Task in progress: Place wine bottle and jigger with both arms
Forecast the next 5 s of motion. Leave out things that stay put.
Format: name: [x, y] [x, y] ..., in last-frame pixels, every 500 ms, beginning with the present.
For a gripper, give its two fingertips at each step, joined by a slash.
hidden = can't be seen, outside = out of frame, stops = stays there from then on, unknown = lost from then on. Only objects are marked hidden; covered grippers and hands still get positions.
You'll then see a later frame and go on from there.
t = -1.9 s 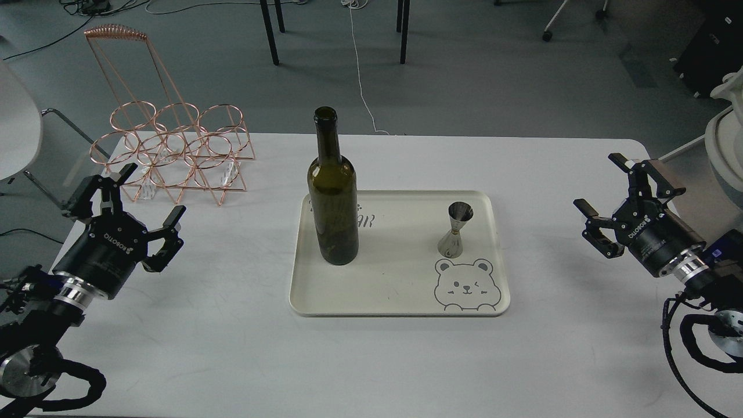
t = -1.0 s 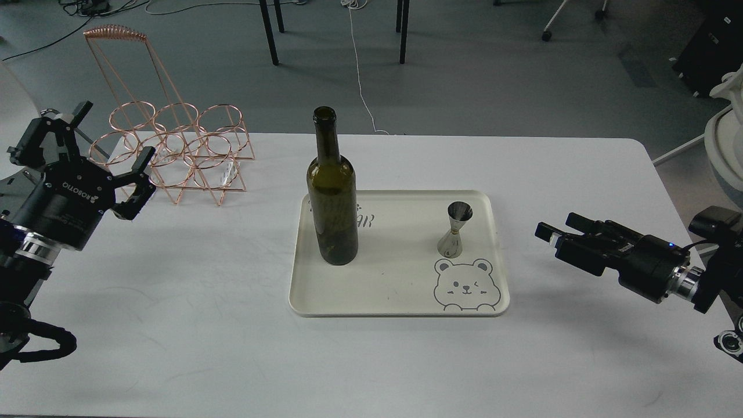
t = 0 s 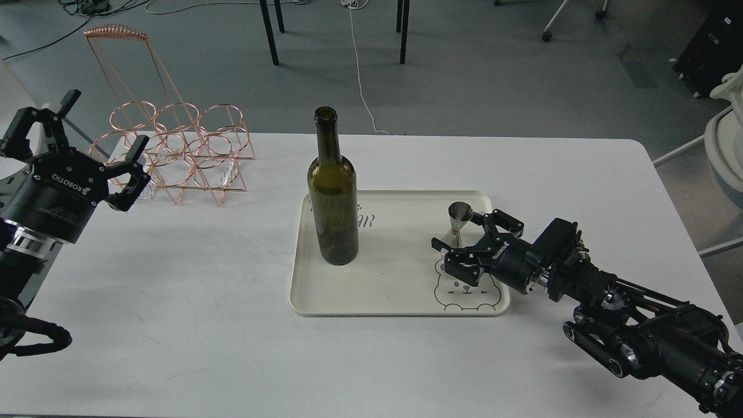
steel jigger: [455, 230] [468, 212] [520, 191] [593, 214] [608, 230] [604, 235] [613, 238] stops
robot's left gripper: [81, 96]/[146, 137] [80, 95]/[145, 136] [75, 91]/[142, 133] [74, 92]/[140, 134] [74, 92]/[140, 134] [74, 93]/[139, 135] [70, 91]/[136, 134] [127, 75]/[169, 124] [260, 134]/[230, 110] [319, 154]/[289, 123] [335, 152]/[306, 124]
robot's right gripper: [435, 232]/[448, 220] [439, 216]/[442, 212] [514, 166]/[519, 163] [594, 199]/[600, 198] [593, 210]/[608, 207] [585, 218]/[623, 212] [628, 252]/[667, 242] [696, 119]/[694, 156] [725, 80]/[679, 131] stops

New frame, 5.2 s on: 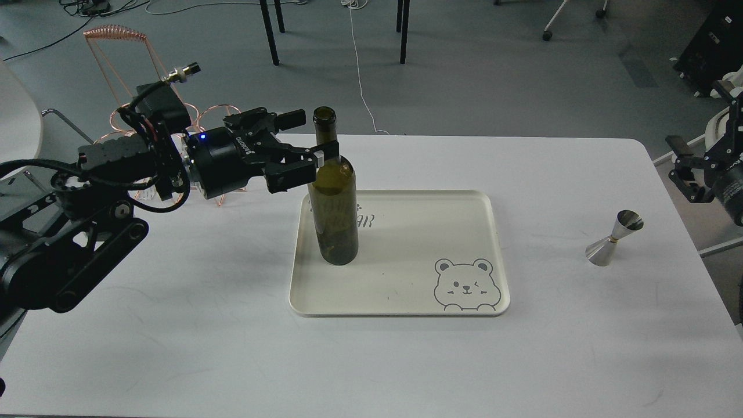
dark green wine bottle: [333, 194] [333, 194] [335, 190] [279, 114] [198, 56] [172, 68] [177, 75] [184, 82] [183, 96] [192, 117] [195, 130]
robot's left gripper: [341, 149]/[311, 122] [359, 152]/[336, 129] [355, 134]/[351, 129] [309, 19]/[304, 14] outside outside outside [190, 3]/outside [184, 35]/[174, 31] [189, 60]/[174, 54] [198, 76]/[157, 60]

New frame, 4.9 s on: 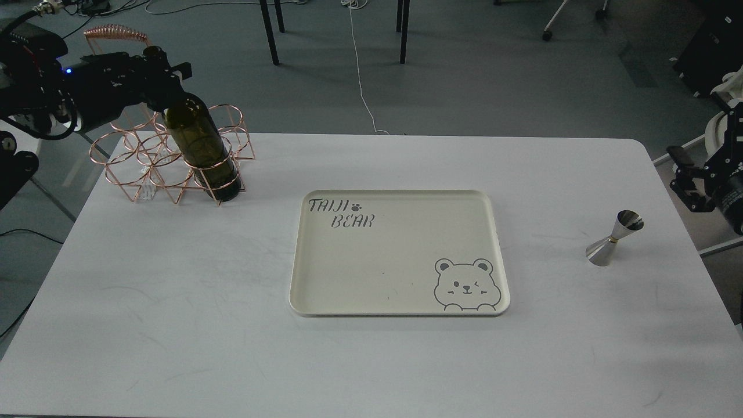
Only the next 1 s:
robot's left gripper: [198, 75]/[160, 60] [172, 77]/[136, 72] [181, 3]/[199, 48]
robot's right gripper: [719, 94]/[676, 144] [712, 86]/[667, 136] [651, 79]/[605, 127]

